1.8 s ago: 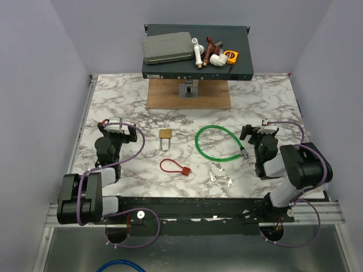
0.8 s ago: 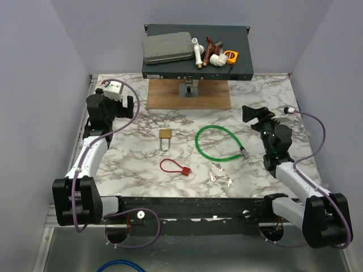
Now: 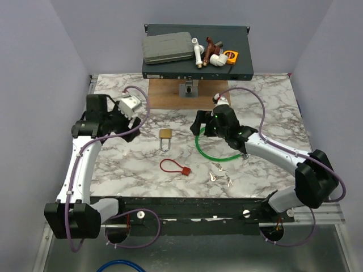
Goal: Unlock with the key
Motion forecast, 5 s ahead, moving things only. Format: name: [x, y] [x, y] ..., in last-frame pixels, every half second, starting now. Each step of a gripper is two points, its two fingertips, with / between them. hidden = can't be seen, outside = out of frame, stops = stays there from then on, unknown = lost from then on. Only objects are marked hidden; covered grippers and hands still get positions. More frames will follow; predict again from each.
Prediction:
small silver keys on a ring: [220, 167] [220, 167] hidden hidden [220, 169] hidden hidden hidden [182, 132] [181, 134] [182, 138]
robot's left gripper: [129, 121]/[140, 132] [151, 137]/[160, 152] [153, 131]/[161, 146] [153, 132]/[162, 147] [154, 132]/[163, 147] [160, 119]/[165, 139] [166, 129]/[166, 153] [173, 111]/[177, 136] [176, 135]/[176, 154] [178, 135]/[178, 149] [178, 143]/[178, 151]
robot's right gripper: [192, 127]/[209, 127] [207, 155]/[225, 153] [215, 167]/[227, 166] [216, 165]/[222, 164] [217, 164]/[218, 164] [203, 148]/[203, 148] [189, 133]/[189, 133] [185, 130]/[185, 130] [186, 129]/[187, 129] [184, 131]/[184, 131] [187, 138]/[187, 138]

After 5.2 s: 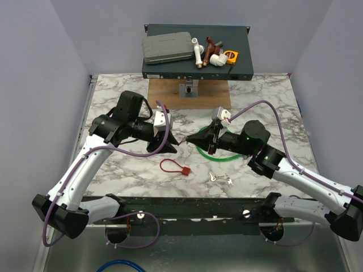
small silver keys on a ring: [183, 141] [180, 142] [177, 143] hidden hidden hidden hidden [173, 125] [175, 126] [178, 126] [179, 126]
robot's left gripper: [178, 144]/[178, 151] [179, 140]/[178, 150] [177, 147]/[177, 147] [168, 139]/[168, 140] [151, 147]/[150, 147] [154, 118]/[153, 118] [162, 127]/[162, 127] [172, 118]/[171, 118] [175, 119]/[175, 119] stops
robot's right gripper: [186, 138]/[186, 138] [183, 139]/[183, 139] [181, 141]/[182, 139] [180, 140]/[185, 128] [187, 121]/[195, 112] [197, 109]/[209, 103] [197, 110]/[209, 103] [187, 119]/[193, 111] [180, 126]/[183, 118] [182, 134]/[183, 123] [178, 129]/[178, 127]

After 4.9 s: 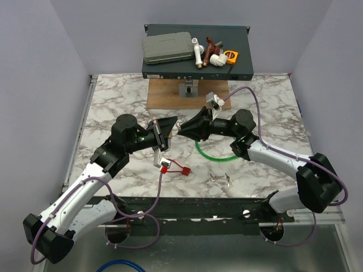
small silver keys on a ring: [179, 126] [179, 126] [170, 124] [173, 126] [170, 124] hidden hidden [194, 135] [207, 133] [230, 127] [243, 122]
robot's left gripper: [177, 118]/[177, 119] [177, 119]/[176, 119] [168, 117]/[168, 117] [167, 115]/[167, 116] [168, 115]/[167, 116] [167, 115]/[167, 115] [169, 115]/[167, 117] [167, 98]/[162, 112] [180, 111]/[179, 132] [199, 128]/[193, 144] [205, 122]/[205, 134]
robot's right gripper: [178, 131]/[178, 127] [183, 127]/[183, 127] [189, 132]/[190, 127] [179, 122]/[182, 114] [169, 125]/[172, 117] [167, 121]/[168, 117] [170, 120]/[170, 120] [184, 130]/[184, 129] [207, 129]/[207, 129] [242, 117]/[242, 117] [247, 118]/[247, 118]

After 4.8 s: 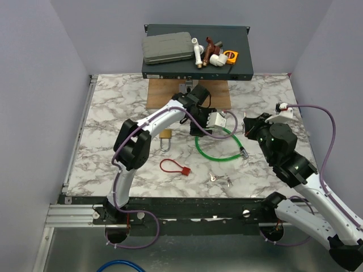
small silver keys on a ring: [244, 122] [242, 122] [240, 121] [238, 121] [237, 121] [235, 121] [238, 125] [246, 128] [255, 129] [259, 129] [261, 129]
green cable lock: [220, 143] [220, 143] [220, 143] [213, 145] [204, 147] [196, 150] [194, 150] [194, 150] [194, 150] [194, 150] [192, 153]
robot's left gripper: [205, 124]/[202, 137] [202, 123]/[204, 135] [196, 125]/[200, 135] [196, 132]/[200, 141] [189, 138]/[193, 145] [168, 139]/[174, 147] [190, 127]/[191, 142] [206, 131]/[197, 144] [220, 151]/[210, 159] [215, 153]/[207, 159] [214, 158]/[210, 160]
robot's right gripper: [247, 118]/[247, 118] [247, 118]/[247, 118] [244, 116]/[244, 116] [241, 115]/[241, 115] [240, 115]/[240, 115] [237, 115]/[237, 115] [238, 118]/[239, 118] [253, 123]/[254, 123] [258, 123]/[258, 123] [263, 122]/[264, 122] [266, 121]/[266, 121]

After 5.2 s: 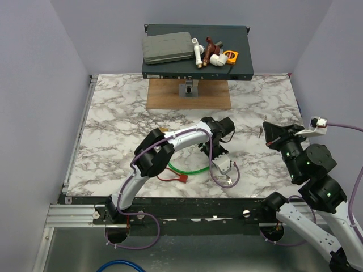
small silver keys on a ring: [262, 128] [261, 127] [237, 119] [200, 121] [190, 125] [188, 129] [187, 132] [187, 133] stops
green cable lock: [191, 155] [187, 148] [173, 132] [153, 139] [149, 131] [152, 129] stops
robot's left gripper: [212, 158]/[211, 158] [207, 139]/[206, 140] [191, 110]/[191, 111] [161, 123]/[161, 124] [155, 114]/[155, 115] [161, 115]/[161, 116] [161, 116]/[161, 117] [162, 118]/[162, 118] stops
robot's right gripper: [266, 121]/[266, 121] [265, 121]/[265, 121] [239, 113]/[239, 113] [200, 114]/[200, 114] [186, 121]/[187, 120] [183, 127]/[183, 127] [183, 127]/[183, 127] [184, 129]/[184, 128] stops

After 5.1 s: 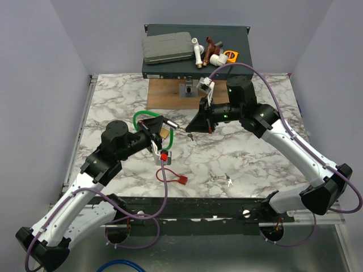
small silver keys on a ring: [189, 134] [187, 131] [185, 130] [185, 127] [185, 128] hidden hidden [191, 129] [194, 133] hidden hidden
green cable lock: [155, 130] [154, 131] [153, 132] [155, 133] [157, 132] [159, 132] [160, 133] [161, 134] [161, 142] [178, 150] [176, 153]
robot's left gripper: [164, 118]/[164, 119] [164, 119]/[164, 120] [162, 117]/[163, 118] [162, 116]/[162, 117] [166, 117]/[166, 118] [170, 116]/[170, 117] [167, 117]/[167, 118] [170, 119]/[170, 120] [171, 122]/[171, 123] [163, 108]/[168, 130] [173, 131]/[173, 151]
robot's right gripper: [186, 129]/[186, 129] [184, 127]/[184, 127] [184, 124]/[184, 124] [183, 122]/[183, 122] [182, 123]/[183, 123] [183, 126]/[186, 120] [180, 125]/[185, 119] [181, 122]/[185, 116] [180, 127]/[182, 124] [184, 133]/[185, 129] [183, 135]/[184, 132]

